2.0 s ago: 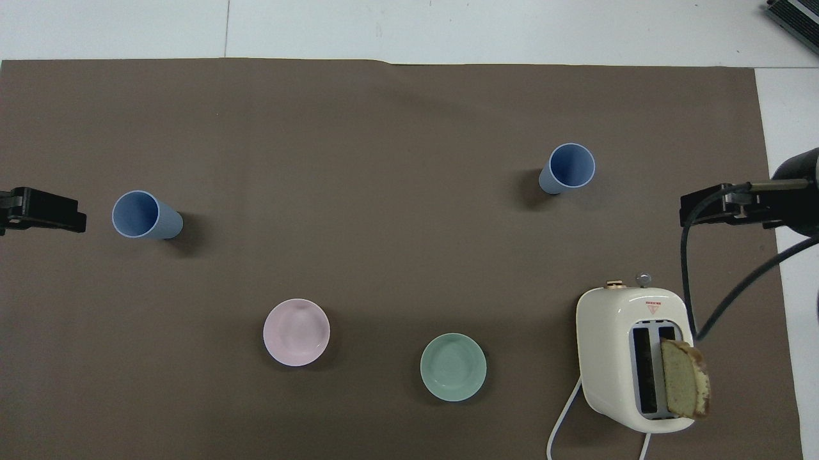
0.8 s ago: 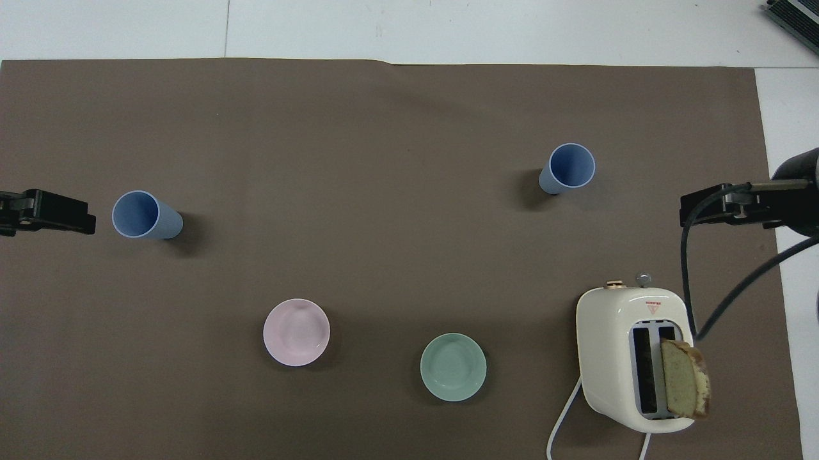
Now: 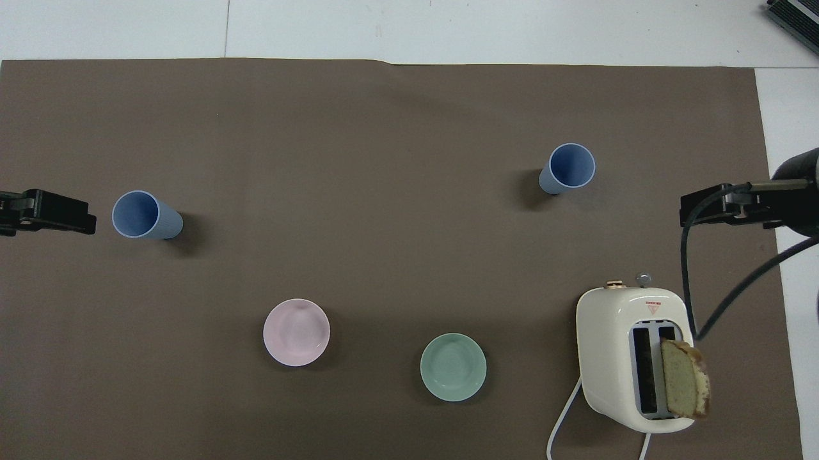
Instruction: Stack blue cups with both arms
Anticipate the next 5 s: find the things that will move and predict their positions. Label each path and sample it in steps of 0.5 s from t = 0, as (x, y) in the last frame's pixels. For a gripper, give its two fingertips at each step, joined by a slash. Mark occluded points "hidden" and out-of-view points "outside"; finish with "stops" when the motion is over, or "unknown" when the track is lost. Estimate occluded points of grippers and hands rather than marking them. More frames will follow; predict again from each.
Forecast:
blue cup: (147, 215) (147, 215) (147, 215) (147, 215) (147, 215) (147, 215) (147, 215) (147, 213) (147, 196) (180, 162) (283, 175)
left gripper: (95, 216)/(93, 233) (96, 216)/(95, 233) (103, 214)/(102, 230) (106, 211)/(105, 226) (106, 206)/(105, 219) (122, 205)/(123, 215) (132, 203)/(132, 214) (137, 210)/(131, 226) (130, 193)/(125, 209) (163, 157)/(157, 175) (279, 168)/(270, 186)

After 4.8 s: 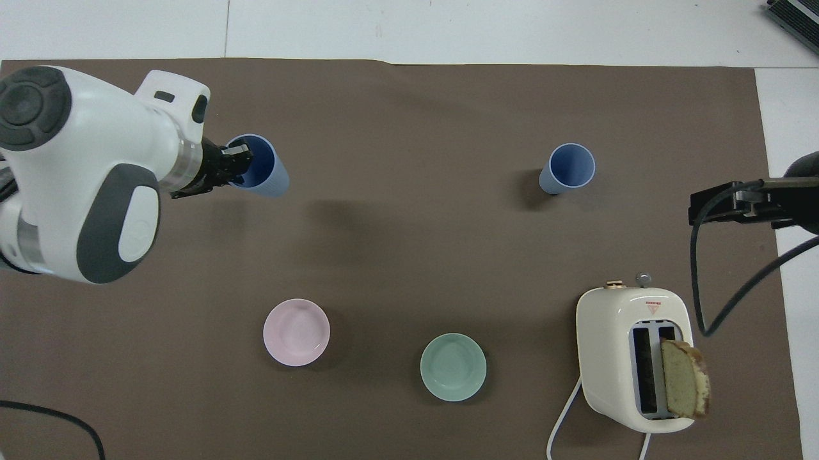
blue cup: (257, 166) (333, 193) (381, 216) (385, 226) stops
left gripper: (251, 160)/(242, 179) (334, 185)/(323, 201) (389, 208)/(375, 221) (394, 219)/(381, 232) (392, 216)/(377, 229) (348, 203)/(334, 216) (229, 199)/(225, 211) (143, 209)/(143, 222) (104, 205)/(103, 221) (96, 212)/(95, 228) (96, 226)/(95, 243)
right gripper: (687, 208)/(688, 225) (687, 208)/(688, 225) (687, 208)/(688, 225) (687, 208)/(688, 225) (687, 208)/(688, 225) (688, 207)/(689, 224) (684, 196)/(685, 212) (662, 173)/(664, 189) (626, 150)/(629, 164) (589, 148)/(595, 161) (572, 153)/(580, 168)

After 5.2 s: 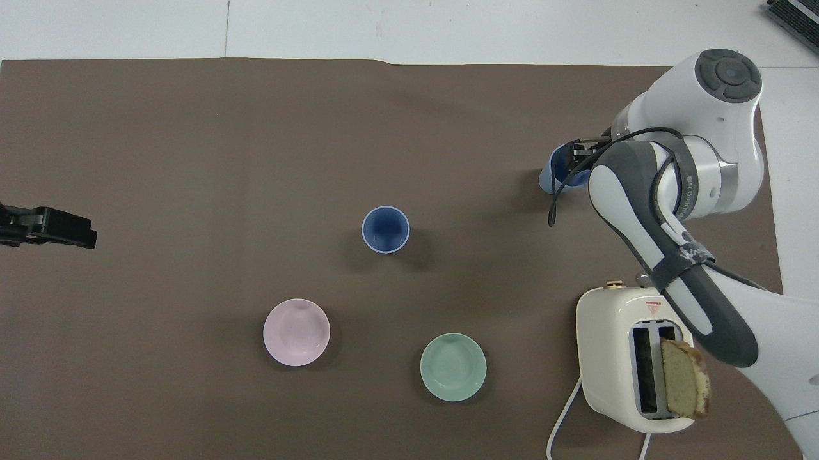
blue cup: (567, 169) (567, 170) (572, 163) (491, 184) (442, 200) (403, 212) (382, 228) (382, 223) (390, 225) stops
right gripper: (569, 156)/(577, 171) (573, 157)/(583, 171) (578, 149)/(588, 164) (489, 172)/(500, 186) (435, 192)/(447, 205) (396, 203)/(408, 217) (370, 219)/(383, 232) (371, 210)/(386, 224) (381, 214)/(395, 228) (378, 216)/(394, 231) (470, 178)/(481, 191)

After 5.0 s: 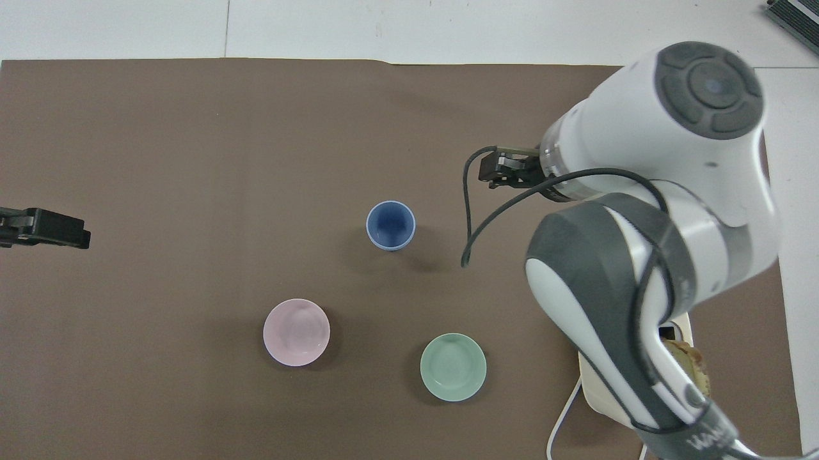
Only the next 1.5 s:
right gripper: (480, 174)/(490, 187) (602, 188)/(607, 201) (663, 208)/(665, 224) (668, 217)/(669, 233)

